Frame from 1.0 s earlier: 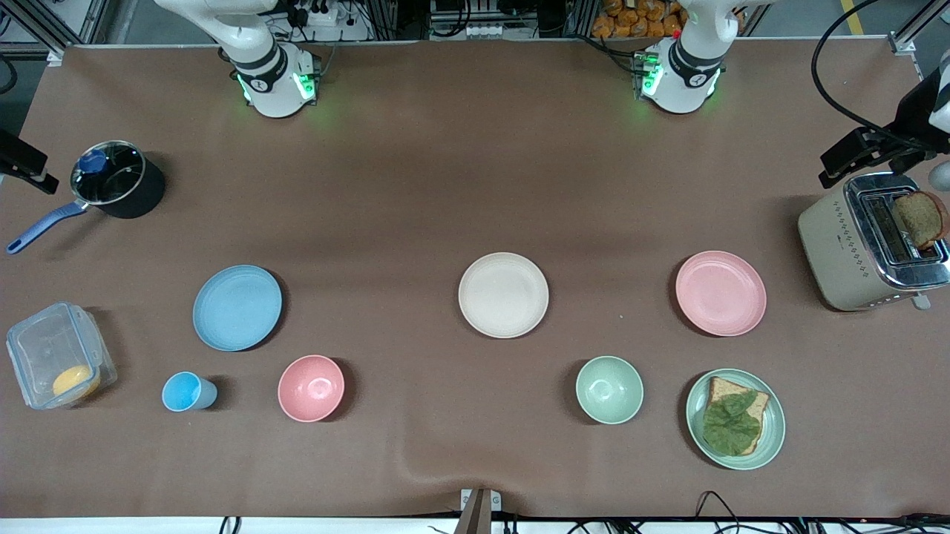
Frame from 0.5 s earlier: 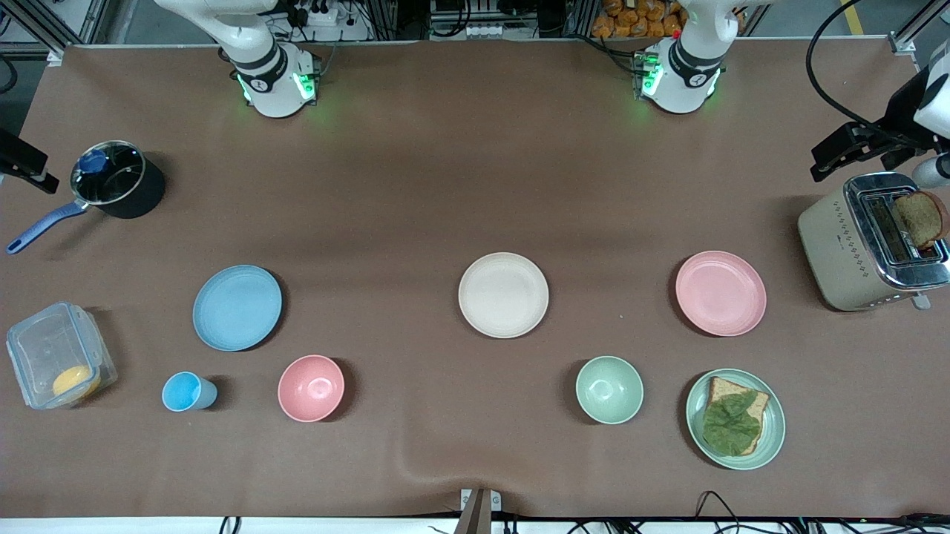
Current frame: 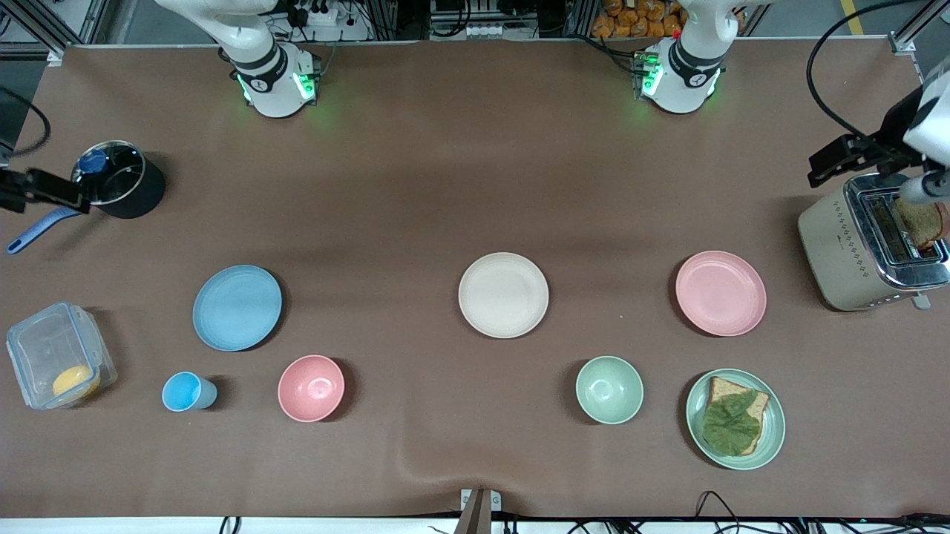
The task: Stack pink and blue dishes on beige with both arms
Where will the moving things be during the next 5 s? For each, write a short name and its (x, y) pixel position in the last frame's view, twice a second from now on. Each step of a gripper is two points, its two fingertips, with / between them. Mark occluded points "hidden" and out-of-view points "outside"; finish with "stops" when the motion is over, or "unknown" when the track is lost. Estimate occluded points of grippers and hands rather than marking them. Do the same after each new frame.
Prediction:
blue plate: (237, 307) (237, 307) (237, 307) (238, 307) (239, 308) (240, 308) (234, 306) (233, 296) (253, 292) (305, 288) (377, 291)
pink plate: (720, 294) (720, 294) (720, 294) (722, 292) (725, 290) (725, 289) (686, 299) (583, 284) (522, 272) (511, 275) (508, 288)
robot's left gripper: (813, 183)/(876, 174) (778, 240)/(827, 231) (758, 259)/(797, 249) (754, 270)/(787, 260) (753, 274)/(776, 265) (757, 274)/(761, 272) (728, 284)/(730, 284) (619, 263)/(620, 262) (559, 256)/(561, 255) (548, 260)/(550, 260) (546, 271)/(548, 271)
robot's right gripper: (28, 207)/(87, 208) (72, 267)/(119, 272) (147, 298)/(187, 302) (181, 298)/(217, 301) (200, 299)/(216, 301) (203, 302)/(206, 302) (189, 294)/(192, 295) (186, 285)/(188, 286) (212, 279)/(213, 280) (268, 276)/(269, 277) (334, 280)/(336, 280)

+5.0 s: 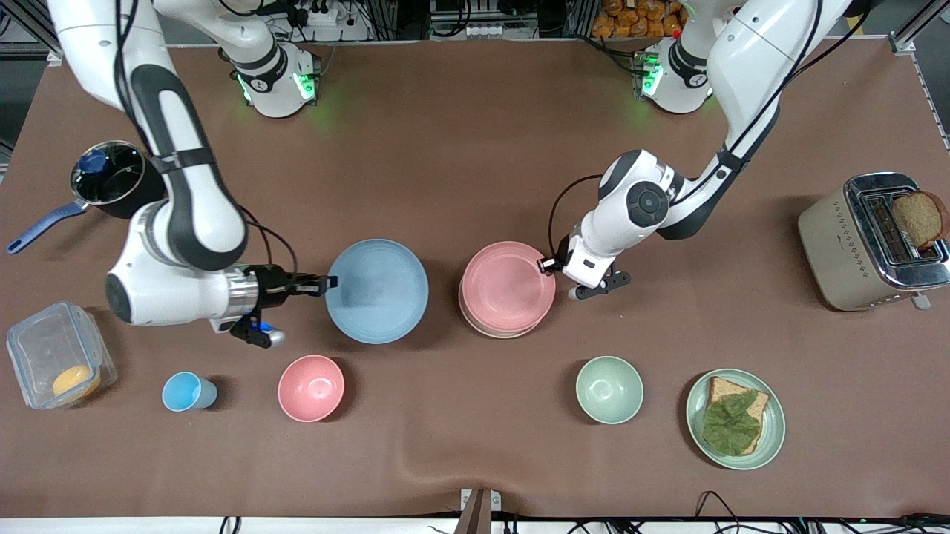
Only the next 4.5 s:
blue plate: (377, 291) (392, 291) (418, 292) (445, 293) (472, 294) (498, 290) stops
robot's left gripper: (546, 271)/(548, 271) (544, 274)/(546, 274) (539, 280)/(544, 278) (552, 303)/(582, 289) (704, 272)/(757, 256) (772, 249)/(834, 235) (828, 219)/(894, 209) (812, 211)/(876, 203) (784, 197)/(848, 195) (778, 196)/(840, 196)
robot's right gripper: (333, 280)/(335, 280) (351, 277)/(352, 278) (353, 277)/(355, 277) (377, 276)/(379, 276) (433, 273)/(435, 273) (462, 267)/(464, 268) (465, 268)/(469, 270) (431, 267)/(457, 283) (249, 274)/(283, 283) (165, 263)/(207, 266)

